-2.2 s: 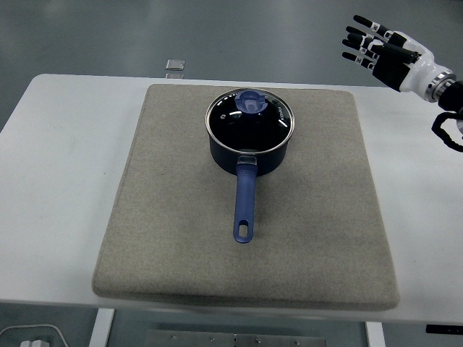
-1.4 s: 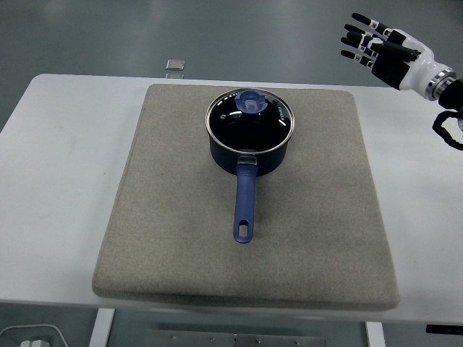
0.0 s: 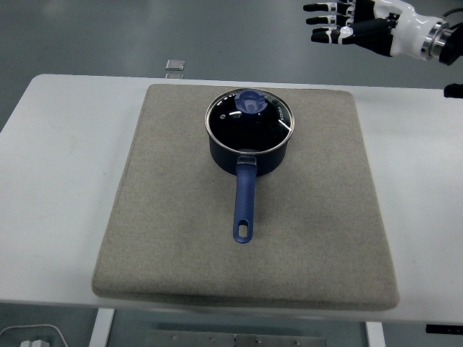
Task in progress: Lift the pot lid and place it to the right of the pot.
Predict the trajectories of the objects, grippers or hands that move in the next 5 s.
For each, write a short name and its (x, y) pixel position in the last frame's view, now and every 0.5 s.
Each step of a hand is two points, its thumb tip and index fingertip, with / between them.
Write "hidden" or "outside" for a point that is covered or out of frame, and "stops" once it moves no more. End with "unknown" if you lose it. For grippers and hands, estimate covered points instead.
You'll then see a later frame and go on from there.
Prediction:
black and white robot hand: (312, 38)/(304, 6) (292, 76)/(274, 25) (270, 95)/(243, 49) (263, 114)/(228, 75) (266, 116)/(230, 79) (263, 117)/(229, 88) (262, 119)/(231, 93) (261, 118)/(233, 95) (262, 119)/(234, 96) (261, 117)/(234, 94) (260, 115)/(233, 91)

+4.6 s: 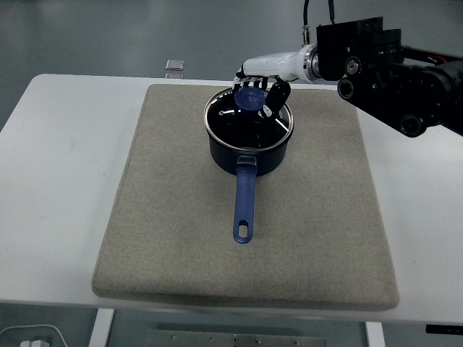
glass lid with blue knob: (248, 119) (248, 118) (259, 106) (299, 91) (333, 99) (346, 117) (344, 129) (339, 135) stops
black and white robot hand: (260, 116)/(233, 92) (260, 115)/(233, 90) (272, 102)/(247, 80) (311, 88)/(289, 67) (344, 98)/(326, 77) (356, 116)/(340, 95) (353, 128)/(338, 107) (348, 135)/(331, 107) (343, 136)/(324, 98) (327, 98)/(322, 59) (317, 57)/(323, 25)

